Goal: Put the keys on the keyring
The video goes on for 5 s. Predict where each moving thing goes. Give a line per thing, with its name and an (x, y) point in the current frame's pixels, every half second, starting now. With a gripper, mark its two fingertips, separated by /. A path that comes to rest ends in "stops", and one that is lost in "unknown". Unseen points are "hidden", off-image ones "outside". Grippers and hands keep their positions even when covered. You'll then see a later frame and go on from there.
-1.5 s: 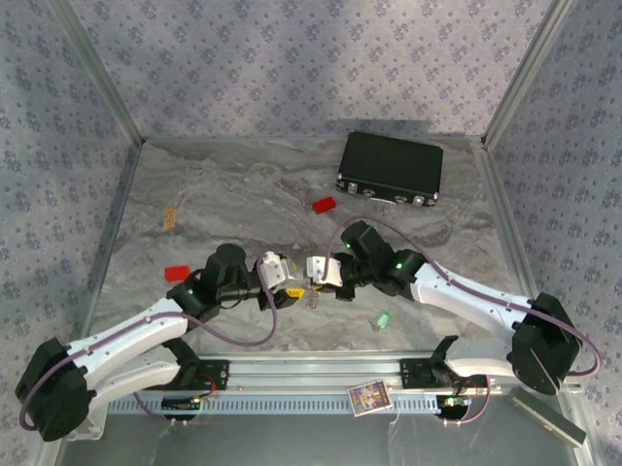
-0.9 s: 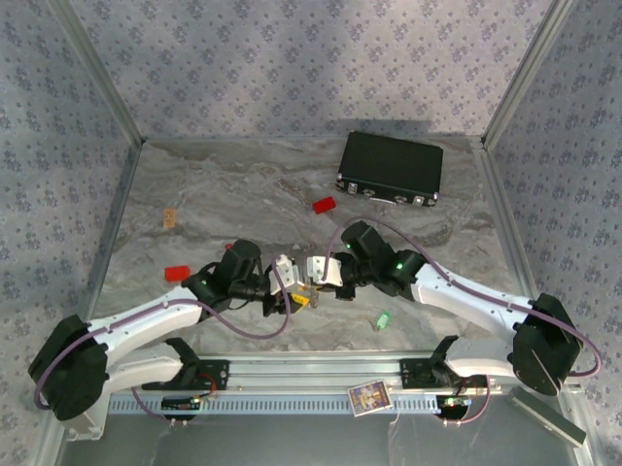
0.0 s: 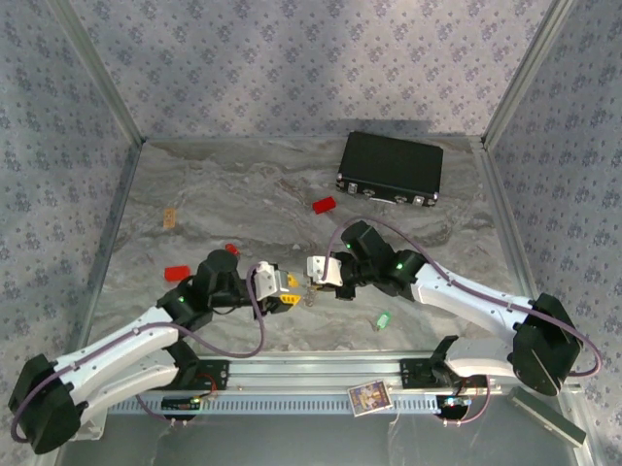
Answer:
robot's left gripper: (298, 285)/(300, 297) (289, 263)/(294, 274) (299, 267)/(303, 278) (303, 274)/(305, 284) (304, 275)/(306, 285) (304, 276)/(306, 286) (306, 276)/(307, 285) (308, 281)/(308, 282) stops
robot's right gripper: (313, 282)/(313, 282) (313, 284)/(313, 283) (313, 284)/(313, 283) (313, 284)/(313, 283) (313, 284)/(313, 284) (313, 283)/(313, 283) (312, 282)/(312, 281) (311, 280)/(311, 280) (316, 279)/(319, 263) (347, 271)/(356, 267) (367, 311)/(380, 311)

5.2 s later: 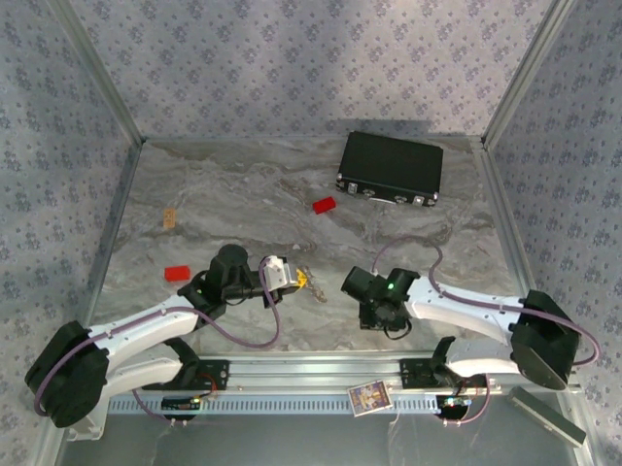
robot's right gripper: (369, 322)/(384, 323) (373, 327)/(382, 328) (377, 326)/(379, 327) (367, 317)/(367, 317) (362, 308)/(365, 308) (361, 304)/(364, 304) (363, 304)/(363, 304) (359, 279)/(359, 279) (334, 266)/(334, 265) (324, 267)/(324, 267) (318, 270)/(318, 270)

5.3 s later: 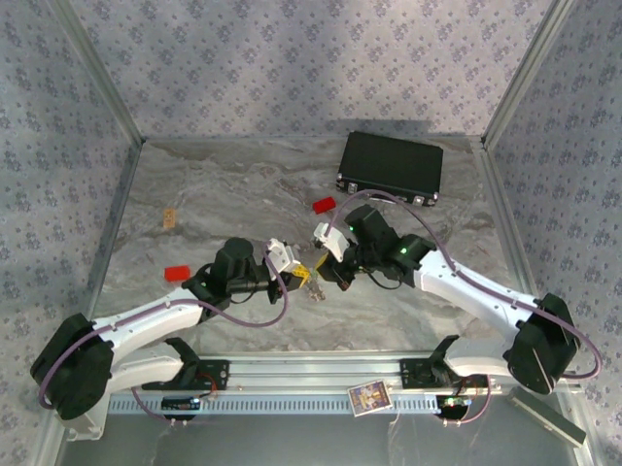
robot's right gripper: (317, 269)/(317, 269) (319, 266)/(319, 265) (320, 265)/(329, 252) (329, 262)/(335, 249) (327, 272)/(330, 259) (324, 280)/(326, 267) (320, 279)/(320, 271) (316, 277)/(316, 277) stops

